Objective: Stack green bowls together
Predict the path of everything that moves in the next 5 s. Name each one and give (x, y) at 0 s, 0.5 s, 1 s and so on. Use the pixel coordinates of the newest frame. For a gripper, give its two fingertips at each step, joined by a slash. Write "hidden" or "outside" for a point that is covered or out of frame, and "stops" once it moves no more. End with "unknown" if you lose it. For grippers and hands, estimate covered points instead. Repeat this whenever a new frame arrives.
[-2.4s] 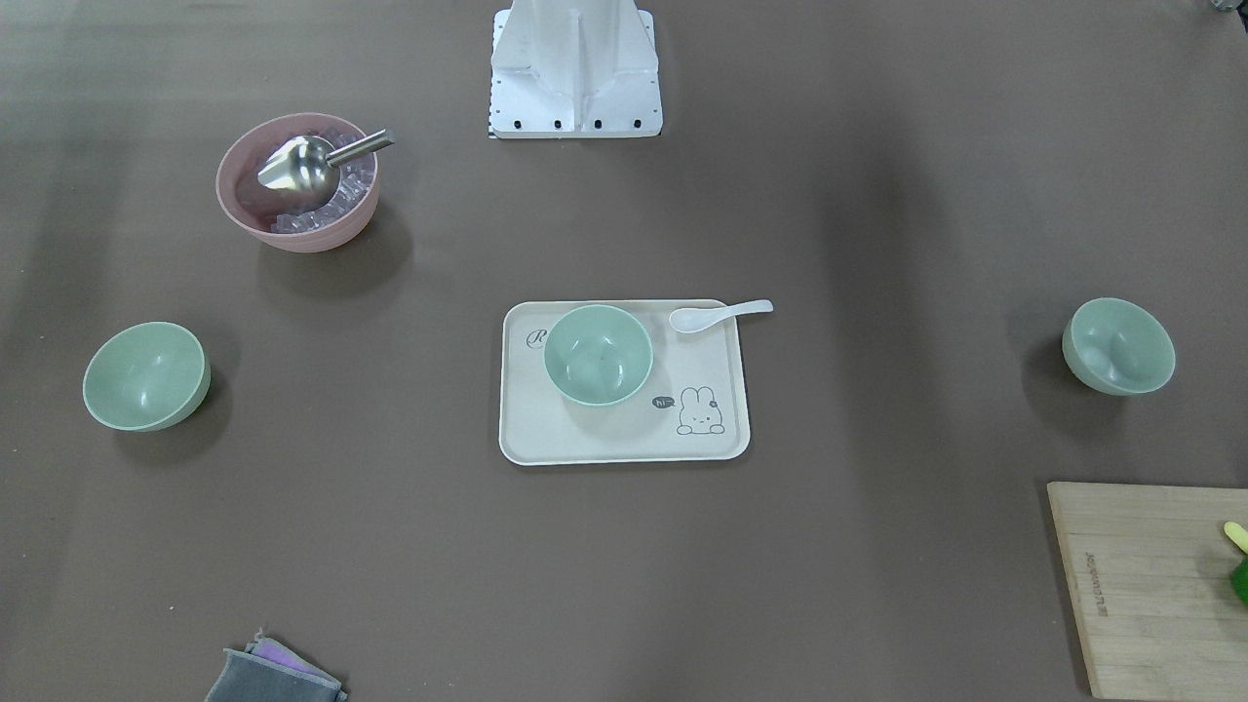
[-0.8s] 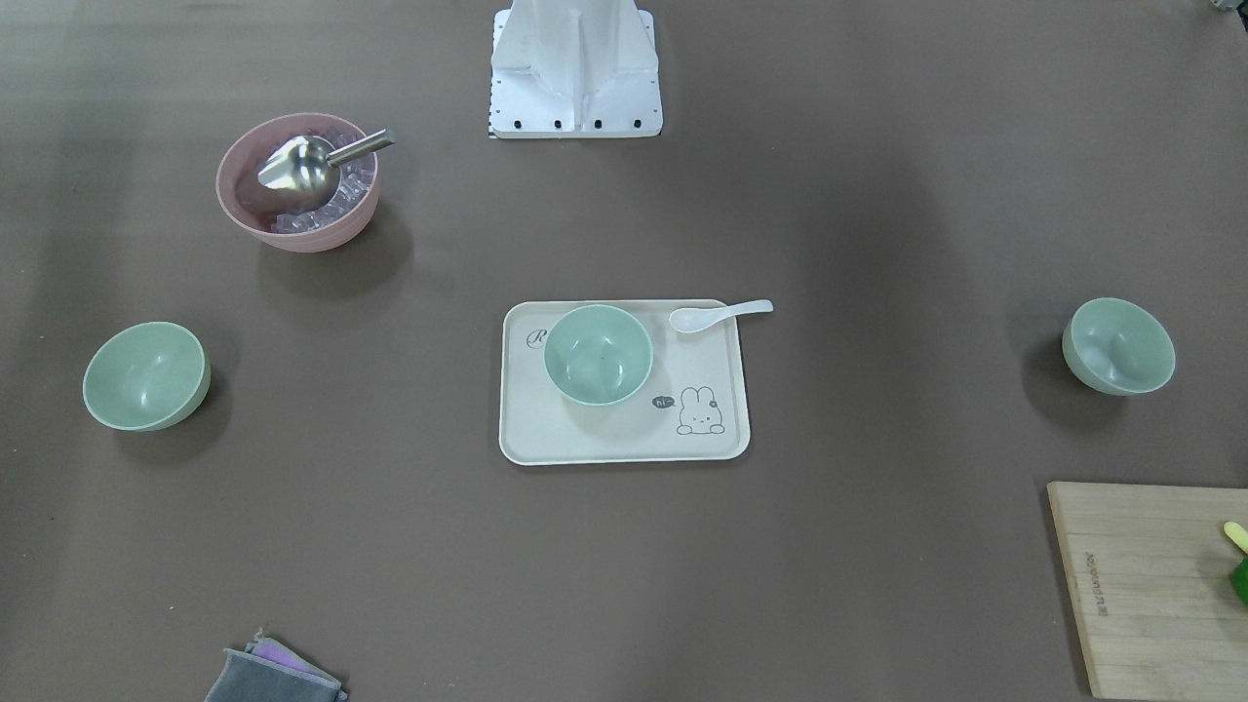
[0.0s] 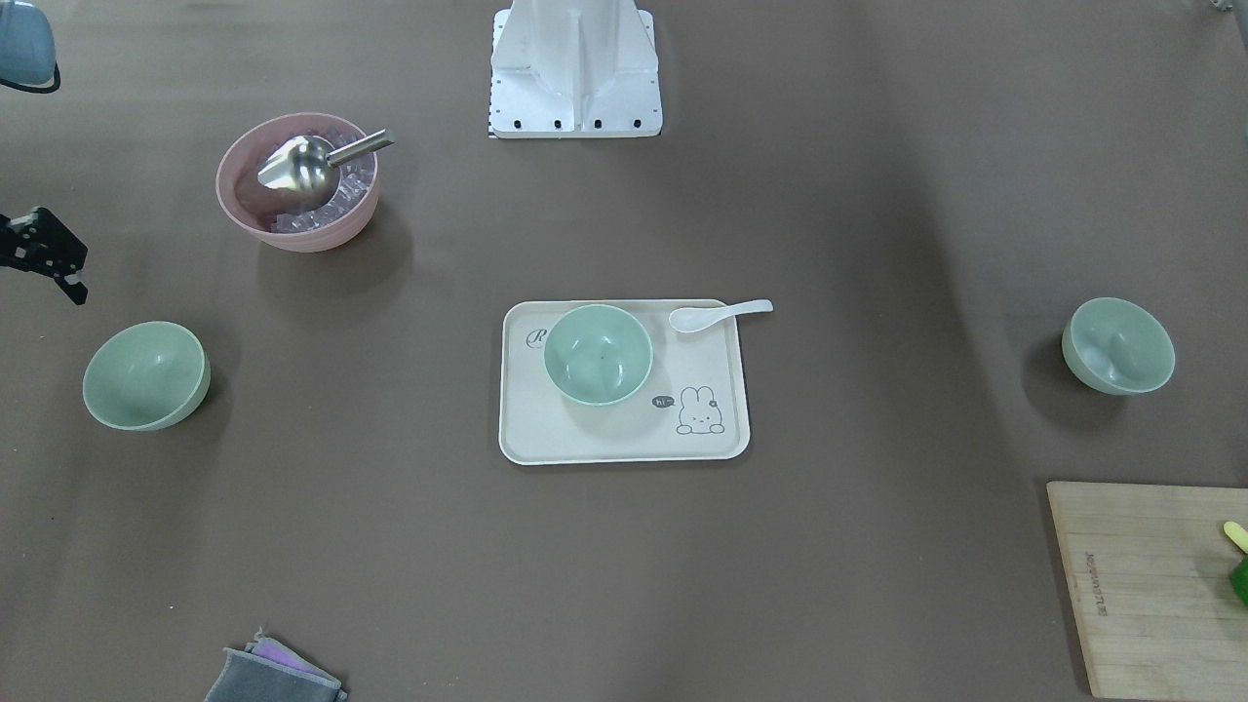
green bowl: (1119, 347) (1119, 347) (1119, 347) (1119, 347) (1083, 344) (1042, 341) (1001, 338) (809, 339) (659, 335) (603, 333) (593, 337)
robot's left gripper: outside outside/(1233, 351) (1231, 369)/(1165, 355) (1196, 361)/(1151, 350) (1169, 357)/(1162, 355) (1139, 356)/(1136, 355) (1041, 355)/(1039, 354) (847, 360)/(845, 360) (703, 335)/(701, 334) (652, 338)/(649, 338) (646, 338)/(644, 338)
robot's right gripper: (78, 301)/outside (84, 330)/outside stops

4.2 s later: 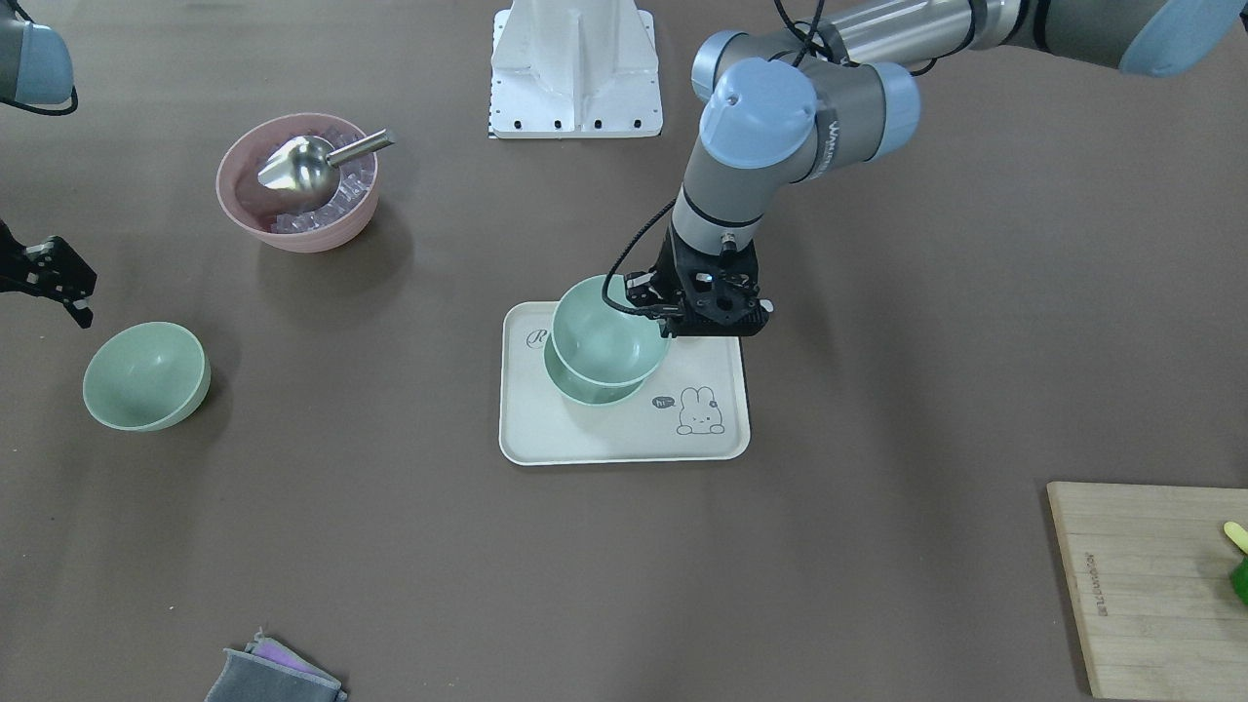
green bowl: (608, 331) (598, 335) (591, 339) (592, 342) (593, 346) (592, 350) stops
robot's left gripper: (670, 334)/(667, 334) (649, 340)/(646, 340) (645, 336)/(642, 336) (644, 337)/(641, 337) (647, 343)/(644, 343) (649, 349)/(646, 349) (644, 357)/(641, 357) (659, 356)/(617, 355) (740, 346)/(666, 341) (1013, 359)/(929, 340) (1222, 322)/(1138, 307)
robot's right gripper: (86, 327)/outside (86, 327)/outside (86, 328)/outside (87, 328)/outside (88, 329)/outside (88, 329)/outside (88, 329)/outside (87, 329)/outside (86, 332)/outside (92, 355)/(2, 366) (99, 399)/(14, 405)

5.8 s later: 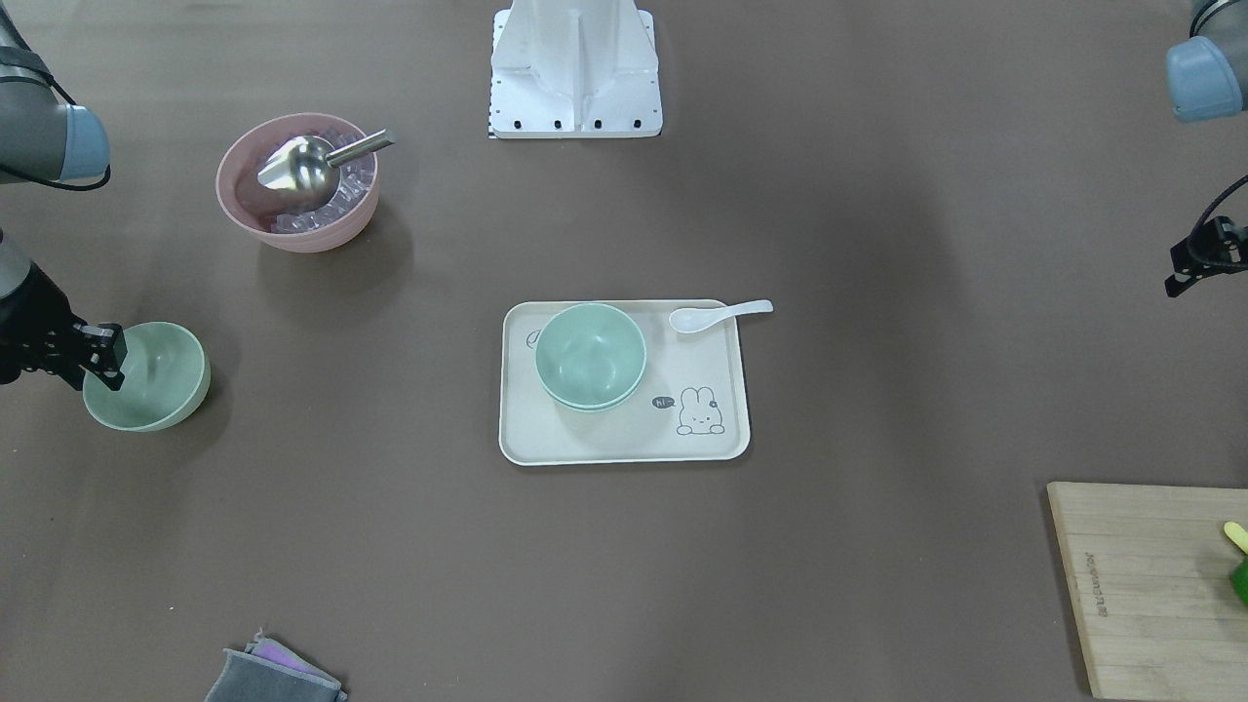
green bowl: (146, 376) (146, 375) (205, 373) (272, 372) (357, 362) (476, 337) (560, 322) (577, 329) (593, 336) (591, 341) (589, 346)
robot's left gripper: outside/(1173, 291) outside/(1172, 290) outside/(1171, 287) outside/(1170, 283) outside/(1188, 277) outside/(1230, 266) outside/(1240, 259) stops
robot's right gripper: (118, 388)/(83, 388) (107, 369)/(87, 369) (109, 366)/(105, 366) (176, 378)/(173, 378) (315, 363)/(311, 363) (442, 326)/(438, 326) (520, 328)/(516, 327) (541, 332)/(537, 332) (538, 336)/(535, 335) (533, 343)/(530, 343) (534, 345)/(530, 344)

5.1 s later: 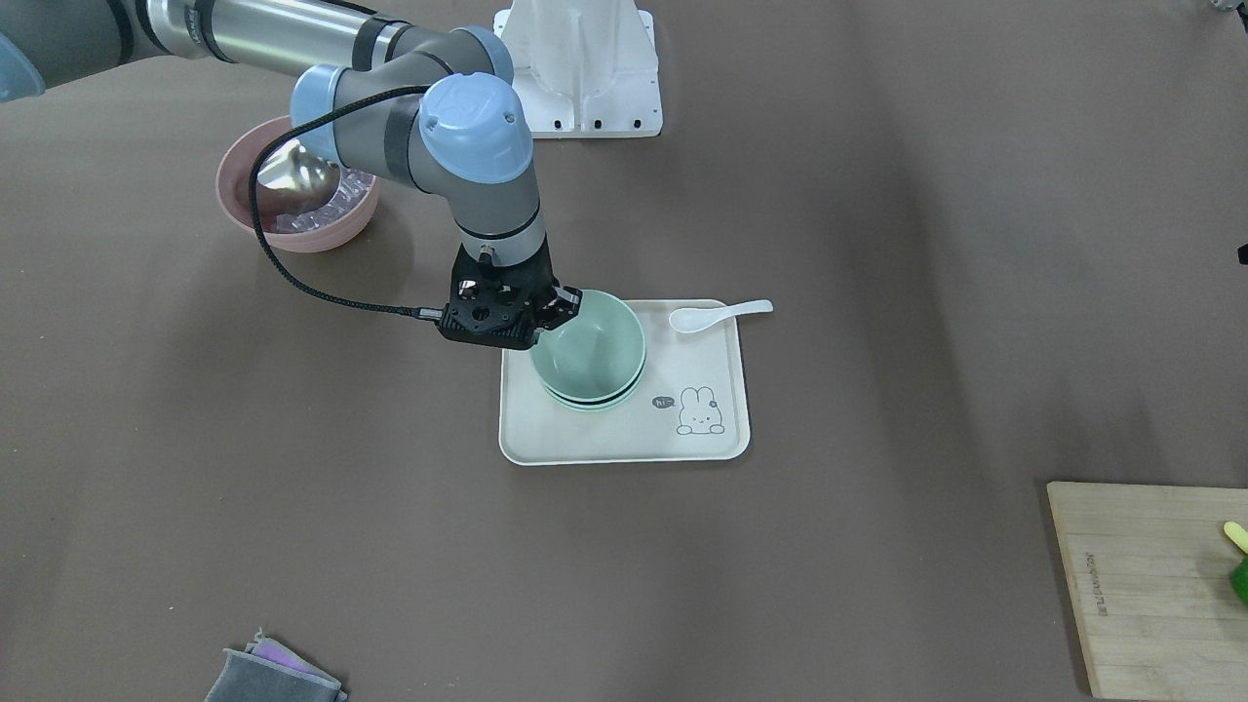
robot's left gripper: outside/(1243, 257) outside/(1243, 257) outside/(1243, 257) outside/(1242, 255) outside outside stops
robot's right gripper: (534, 345)/(531, 344) (539, 352)/(536, 352) (543, 359)/(530, 358) (561, 355)/(492, 352) (468, 359)/(385, 361) (249, 372)/(155, 385) (45, 291)/outside outside outside outside outside

